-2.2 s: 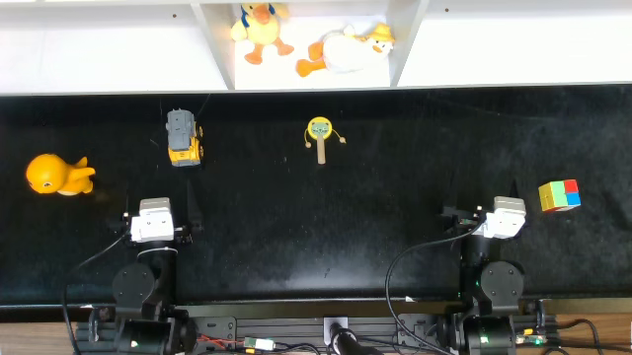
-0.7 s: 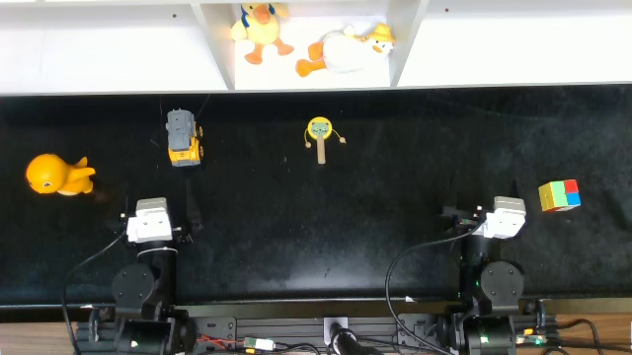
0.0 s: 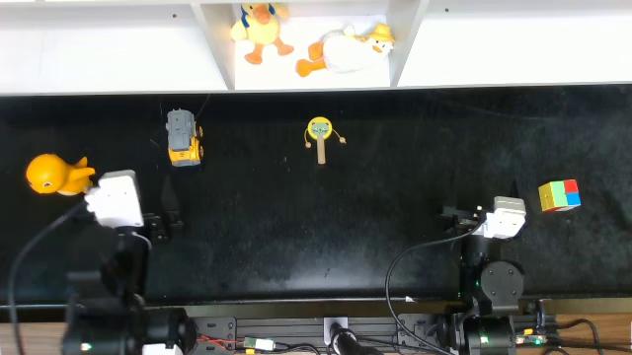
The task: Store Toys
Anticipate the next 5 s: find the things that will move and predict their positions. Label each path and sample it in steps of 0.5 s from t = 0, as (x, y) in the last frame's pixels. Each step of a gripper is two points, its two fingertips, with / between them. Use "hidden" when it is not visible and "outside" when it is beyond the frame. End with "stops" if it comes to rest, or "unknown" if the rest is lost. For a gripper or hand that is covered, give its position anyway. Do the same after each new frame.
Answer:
robot's left gripper: (107, 185)/(166, 177) (81, 186)/(138, 180) (77, 185)/(128, 181) (55, 208)/(107, 204) (26, 222)/(82, 213) (10, 210)/(64, 204) (13, 181)/(67, 184) (14, 182)/(68, 184) (10, 182)/(64, 182) (22, 178)/(63, 179) (38, 178)/(46, 178)

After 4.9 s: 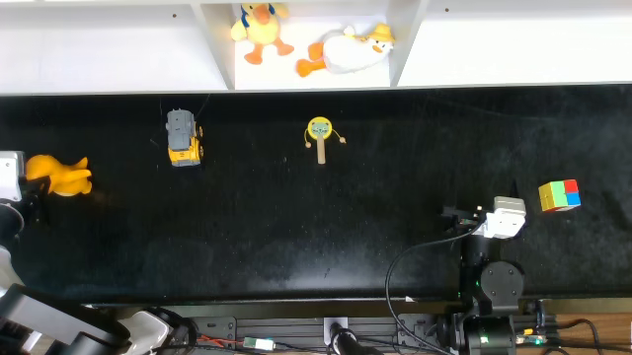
orange dinosaur toy: (56, 176) (31, 139) (29, 87) (33, 80) (39, 74) (42, 68) (45, 59) (48, 58) (50, 59) (51, 59) (55, 56)
robot's left gripper: (38, 178)/(47, 178) (12, 145)/(20, 146) (10, 99)/(19, 99) (16, 82)/(25, 81) (18, 81)/(28, 81) (23, 73)/(34, 72) (25, 63)/(37, 63) (26, 62)/(38, 62) (30, 65)/(43, 65) (31, 66)/(45, 66) (36, 60)/(50, 60)

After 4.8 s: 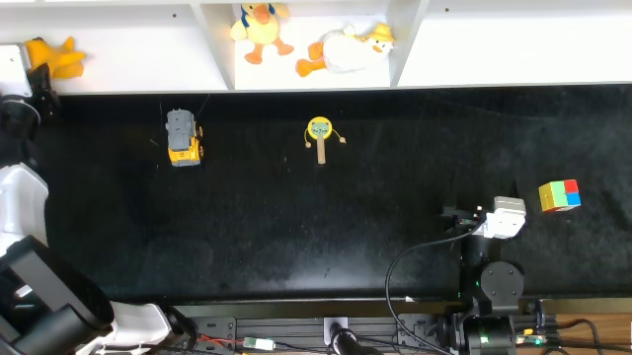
orange dinosaur toy: (51, 59) (60, 51) (62, 48) (63, 45) (61, 44) stops
robot's left gripper: (32, 65)/(46, 65) (42, 58)/(55, 58) (38, 54)/(52, 54) (45, 46)/(59, 46) (42, 44)/(64, 45) (28, 42)/(84, 43) (41, 60)/(93, 59) (36, 83)/(94, 85) (71, 118)/(129, 123) (127, 135)/(181, 138) (143, 138)/(192, 136)

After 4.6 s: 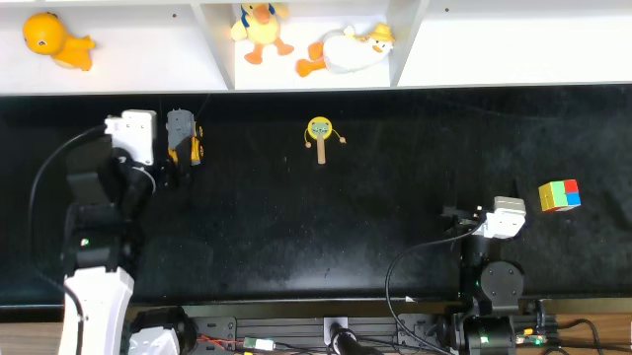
grey and yellow toy truck: (184, 138) (184, 138) (184, 138) (184, 138) (184, 138) (184, 138) (183, 139) (179, 136) (167, 120) (158, 94) (158, 81)
robot's left gripper: (134, 136)/(188, 138) (145, 139)/(193, 137) (154, 142)/(200, 140) (155, 138)/(200, 136) (157, 142)/(202, 140) (163, 141)/(197, 141) (168, 138)/(189, 137) (166, 138)/(187, 138) (151, 124)/(174, 124) (139, 95)/(164, 95) (145, 86)/(169, 86)

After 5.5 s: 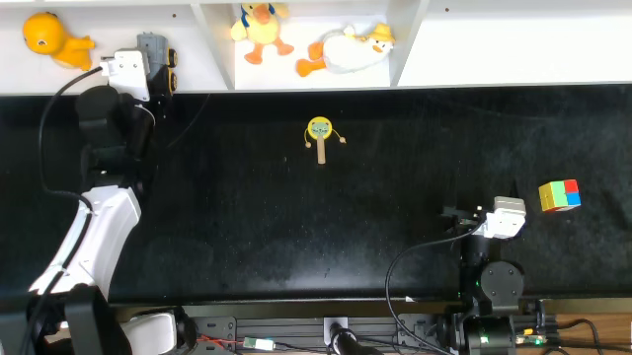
grey and yellow toy truck: (156, 65) (153, 50) (155, 49) (158, 51) stops
robot's left gripper: (140, 67)/(164, 68) (138, 54)/(162, 54) (140, 53)/(164, 53) (143, 53)/(167, 53) (145, 55)/(168, 55) (146, 54)/(169, 54) (145, 60)/(194, 62) (115, 79)/(171, 78) (112, 144)/(169, 141) (96, 152)/(159, 144) (100, 161)/(162, 153)

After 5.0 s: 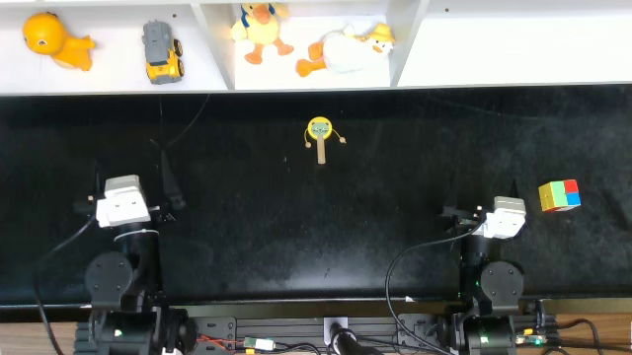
robot's left gripper: (100, 161)/(162, 153) (113, 177)/(171, 169) (125, 187)/(181, 182) stops
robot's right gripper: (457, 173)/(514, 180) (457, 173)/(514, 180) (457, 173)/(514, 180) (457, 173)/(514, 180) (457, 173)/(514, 180) (457, 173)/(514, 180) (457, 171)/(511, 180) (434, 152)/(490, 157) (401, 142)/(456, 153) (367, 150)/(416, 165) (331, 153)/(379, 161)

